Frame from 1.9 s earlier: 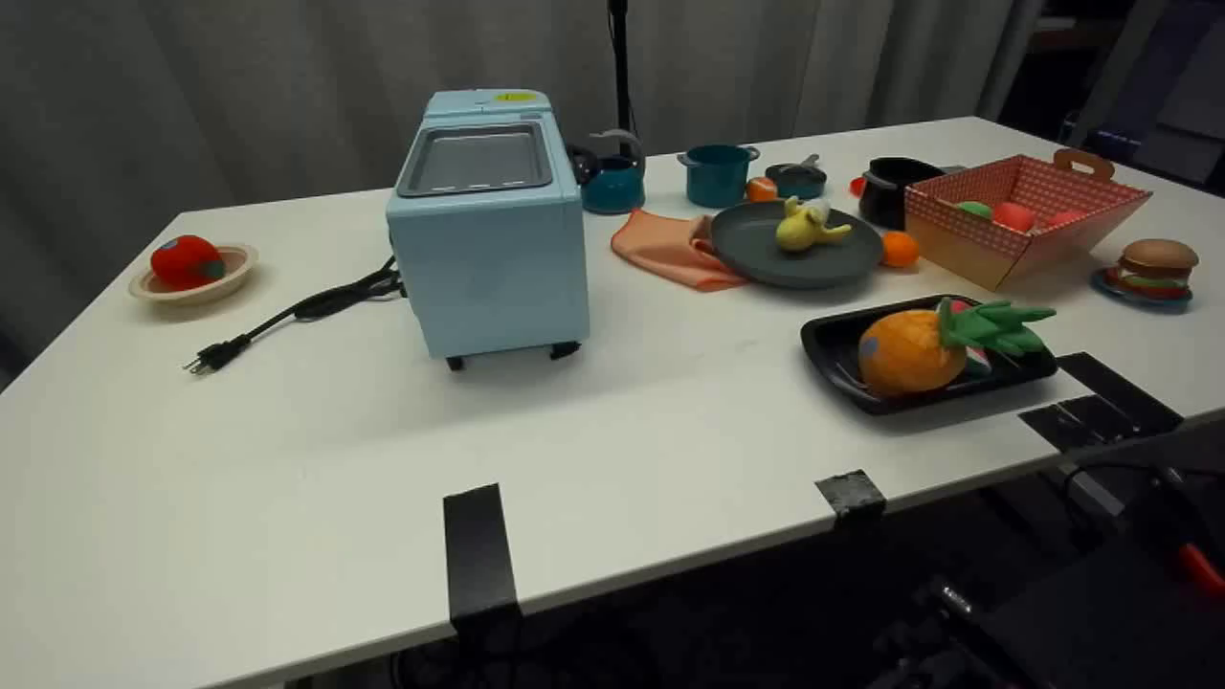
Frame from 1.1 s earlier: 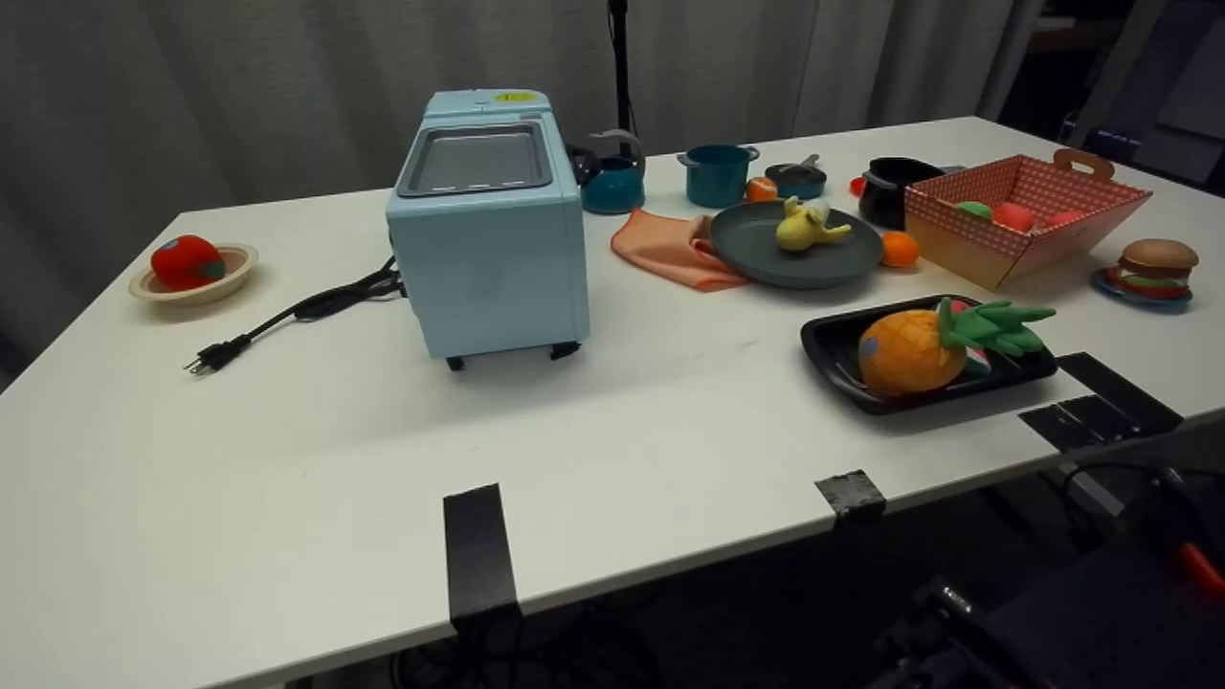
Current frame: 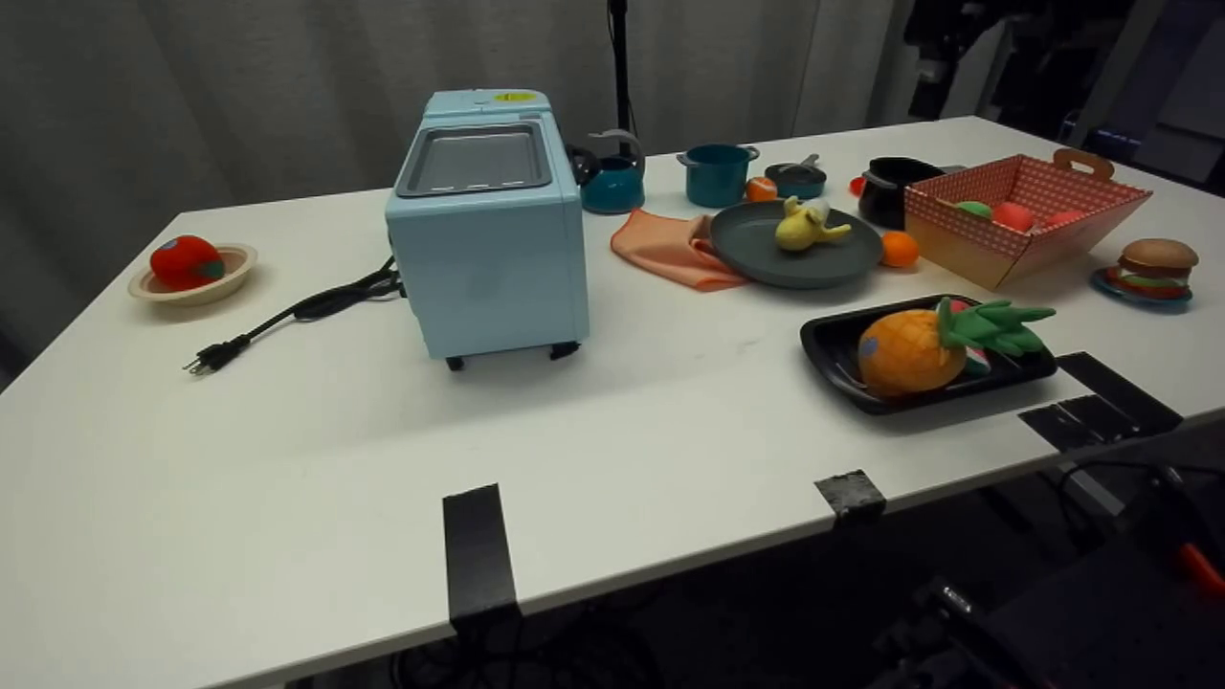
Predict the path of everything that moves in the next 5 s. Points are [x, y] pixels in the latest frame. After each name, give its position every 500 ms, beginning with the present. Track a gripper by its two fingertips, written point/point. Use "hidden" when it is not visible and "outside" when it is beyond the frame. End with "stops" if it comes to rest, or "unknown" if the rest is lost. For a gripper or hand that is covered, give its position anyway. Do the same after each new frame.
plush pineapple: [942, 346] [942, 346] [942, 349] [942, 352] [942, 331] [945, 234] [1009, 150] [1075, 89] [1090, 93] [1099, 94] [1092, 102]
gripper: [1007, 106]/[932, 118] [977, 229]/[908, 246] [970, 307]/[905, 328] [958, 350]/[907, 372] [937, 338]/[920, 347] [929, 251]/[918, 256] [984, 130]/[972, 134] [1078, 99]/[1064, 101] [1101, 102]/[1085, 103] [1101, 100]/[1075, 101] [1140, 84]/[1059, 86]

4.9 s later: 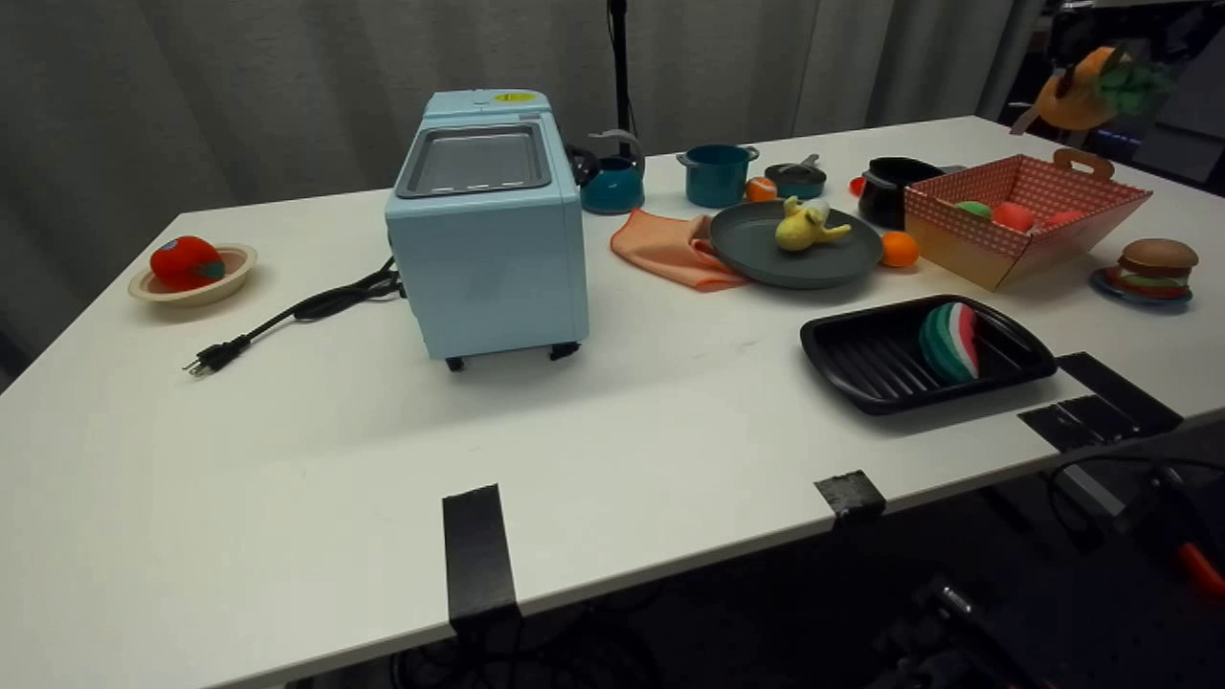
plush pineapple: [1097, 90] [1079, 133] [1060, 176] [1043, 216] stops
plush watermelon slice: [951, 341] [951, 341] [951, 341] [951, 341] [951, 341] [951, 341] [951, 341] [959, 339] [947, 310] [912, 258] [876, 184]
gripper: [1130, 91]/[1063, 92] [1138, 72]/[1044, 75] [1035, 87]/[953, 84] [946, 153]/[870, 147] [948, 214]/[872, 212] [977, 269]/[899, 270] [1003, 309]/[924, 315] [988, 348]/[929, 353] [952, 337]/[935, 339] [904, 264]/[893, 265] [871, 155]/[861, 155]

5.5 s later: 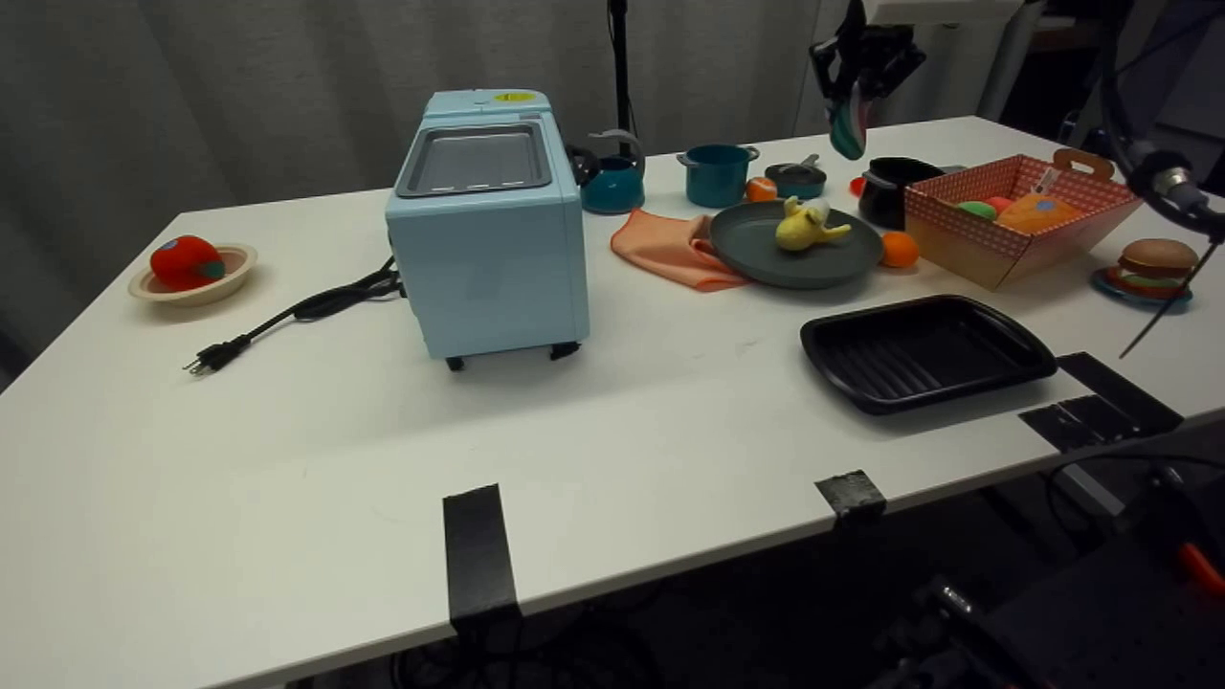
plush watermelon slice: [848, 121] [830, 128] [835, 181] [838, 211] [838, 211] [838, 211] [838, 211] [839, 212] [842, 216] [840, 218] [823, 219]
yellow plush banana: [808, 226] [808, 226] [808, 226] [808, 226] [808, 226] [808, 226] [808, 226] [808, 227] [812, 231] [808, 229] [788, 200]
gripper: [844, 125]/[835, 126] [840, 128]/[809, 128] [853, 106]/[789, 103] [851, 90]/[787, 86] [846, 93]/[782, 87] [846, 100]/[782, 95] [845, 143]/[785, 140] [847, 193]/[788, 193] [848, 235]/[797, 235] [824, 239]/[806, 239] [788, 205]/[782, 205]

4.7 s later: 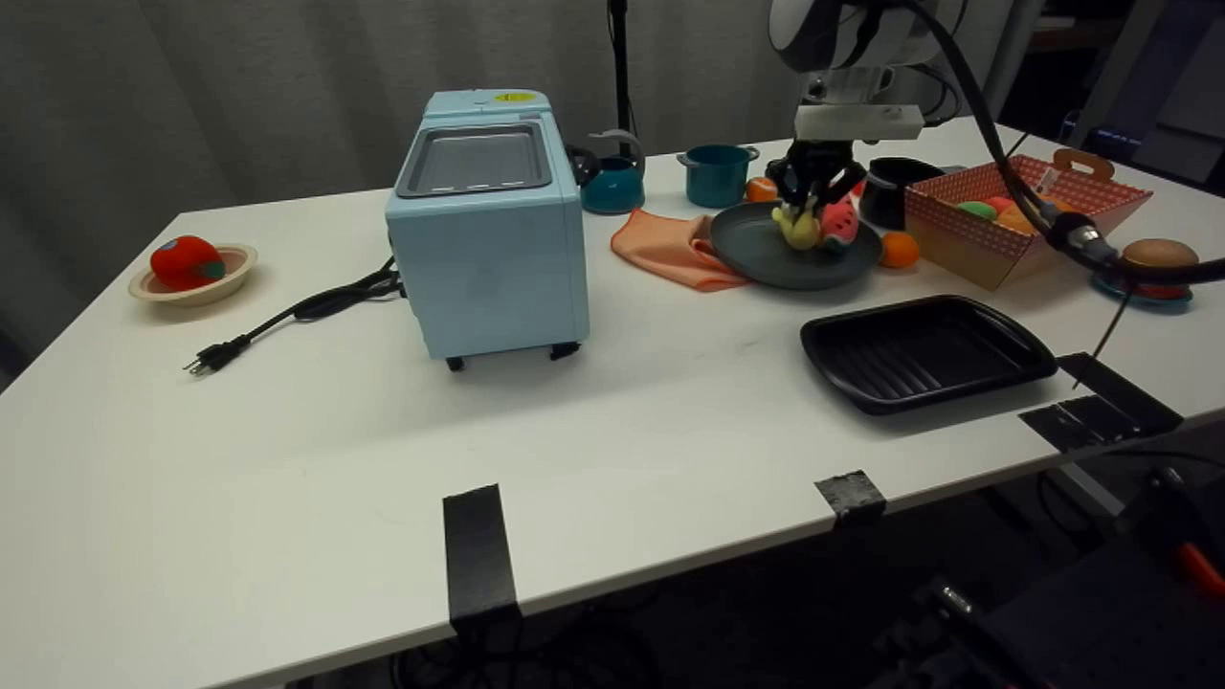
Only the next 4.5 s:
yellow plush banana: [800, 224] [781, 181] [819, 161] [897, 189] [960, 250] [985, 301] [968, 341] stops
gripper: [806, 228]/[799, 228] [785, 186]/[779, 186] [830, 166]/[823, 166] [910, 191]/[902, 191] [976, 260]/[968, 260] [1004, 304]/[991, 304] [1027, 302]/[964, 304] [1026, 256]/[940, 259] [997, 205]/[917, 211] [987, 193]/[910, 200]

